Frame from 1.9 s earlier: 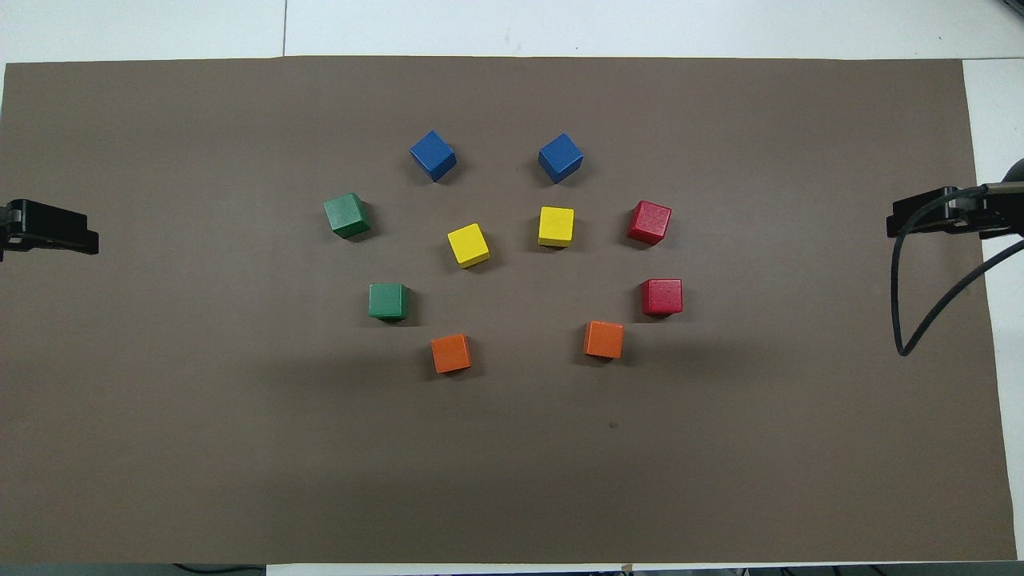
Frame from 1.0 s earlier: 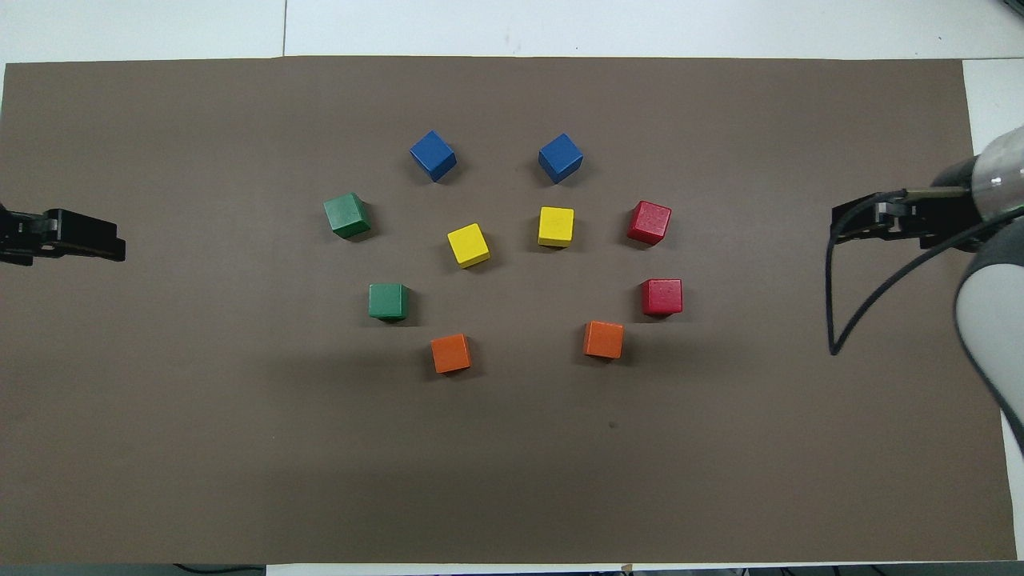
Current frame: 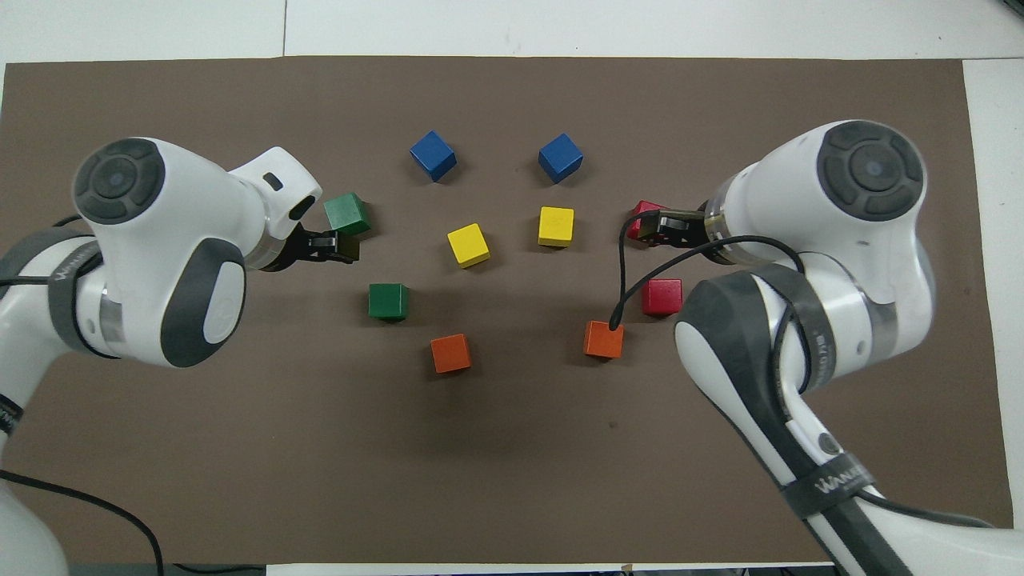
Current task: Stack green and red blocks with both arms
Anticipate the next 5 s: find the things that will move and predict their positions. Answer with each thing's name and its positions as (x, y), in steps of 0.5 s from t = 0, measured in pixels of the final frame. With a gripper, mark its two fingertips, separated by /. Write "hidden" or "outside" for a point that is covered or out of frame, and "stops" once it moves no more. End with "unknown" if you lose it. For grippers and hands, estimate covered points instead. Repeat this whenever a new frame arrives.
green block: (386, 301) (386, 301) (386, 301) (386, 301) (381, 299) (246, 298) (110, 296) (120, 303) stops
red block: (662, 296) (662, 296) (662, 296) (662, 296) (659, 296) (731, 266) (803, 236) (813, 255) (818, 266) (819, 273) (816, 276)
robot's left gripper: (346, 253)/(284, 253) (394, 274)/(337, 275) (416, 290)/(361, 289) (414, 292)/(366, 292) (401, 294)/(369, 294) (253, 265)/(219, 266) (129, 290)/(95, 292) (145, 299)/(113, 301) (147, 299)/(115, 302) (137, 280)/(80, 282) (188, 221)/(124, 229)
robot's right gripper: (719, 249)/(653, 237) (685, 255)/(626, 247) (688, 277)/(630, 275) (695, 298)/(638, 299) (690, 296)/(635, 296) (698, 282)/(665, 283) (823, 228)/(788, 233) (827, 255)/(794, 260) (841, 264)/(808, 268) (838, 266)/(805, 270) (833, 270)/(801, 274)

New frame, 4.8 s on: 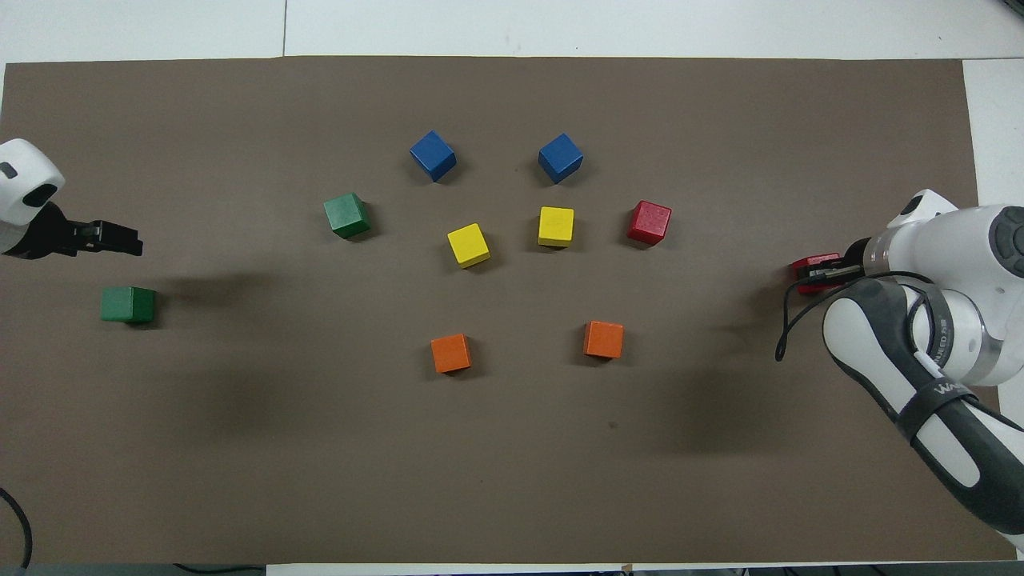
green block: (346, 214) (346, 214) (346, 214) (345, 215) (342, 222) (313, 219) (198, 217) (99, 255) (92, 281) (97, 292) (101, 295)
red block: (648, 222) (648, 222) (648, 222) (648, 222) (648, 222) (648, 222) (648, 222) (648, 222) (647, 222) (676, 210) (754, 220)
robot's left gripper: (133, 247)/(71, 249) (286, 197)/(224, 216) (360, 187)/(306, 210) (362, 195)/(313, 218) (358, 210)/(330, 224) (349, 209)/(320, 223) (219, 203)/(184, 211) (119, 254)/(83, 252) (112, 284)/(76, 282) (123, 290)/(88, 289) (127, 294)/(93, 293)
robot's right gripper: (834, 269)/(801, 273) (842, 269)/(795, 275) (866, 247)/(807, 255) (781, 200)/(716, 201) (698, 186)/(638, 178) (692, 179)/(634, 166) (679, 199)/(625, 186) (676, 210)/(623, 195) (662, 221)/(613, 208) (683, 206)/(651, 201) (776, 214)/(739, 214)

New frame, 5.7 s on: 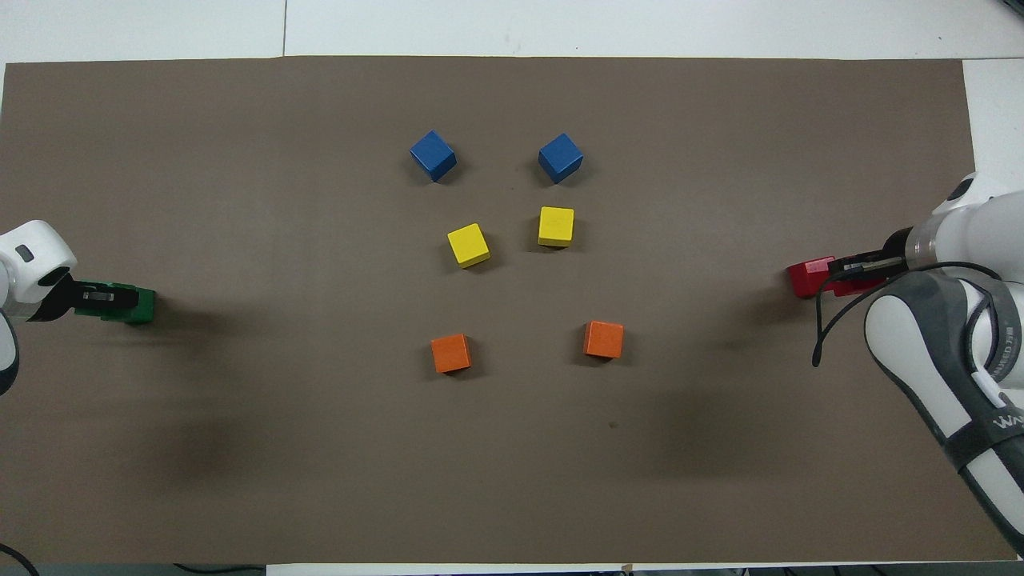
red block: (854, 275) (846, 274) (842, 270) (831, 270) stops
robot's left gripper: (129, 297)/(96, 295) (134, 298)/(76, 292) (126, 290)/(67, 284) (81, 260)/(16, 251) (85, 223)/(9, 228) (70, 244)/outside (64, 259)/outside (78, 270)/outside (84, 252)/outside (83, 245)/outside (84, 243)/outside
robot's right gripper: (870, 265)/(834, 270) (859, 262)/(824, 269) (857, 256)/(823, 266) (840, 257)/(807, 266) (845, 255)/(811, 264) (850, 261)/(817, 269) (848, 264)/(815, 273) (848, 265)/(815, 273) (846, 265)/(814, 274) (845, 265)/(813, 273) (861, 261)/(805, 276)

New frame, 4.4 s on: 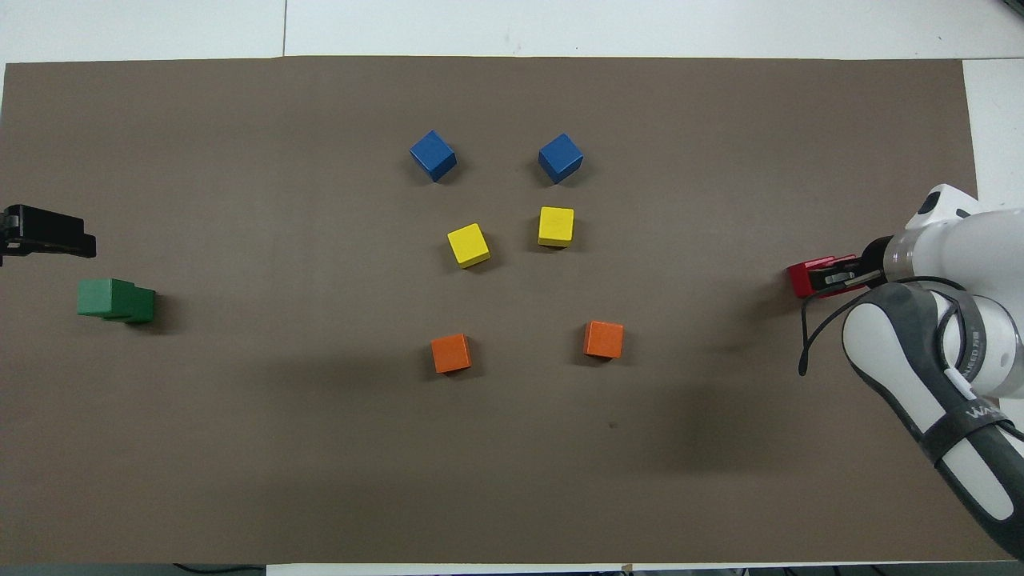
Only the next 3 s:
robot's right gripper: (846, 265)/(813, 274) (857, 262)/(806, 275) (869, 250)/(811, 265) (897, 222)/(831, 235) (972, 253)/(892, 266) (1013, 247)/(925, 254) (1019, 236)/(931, 244)

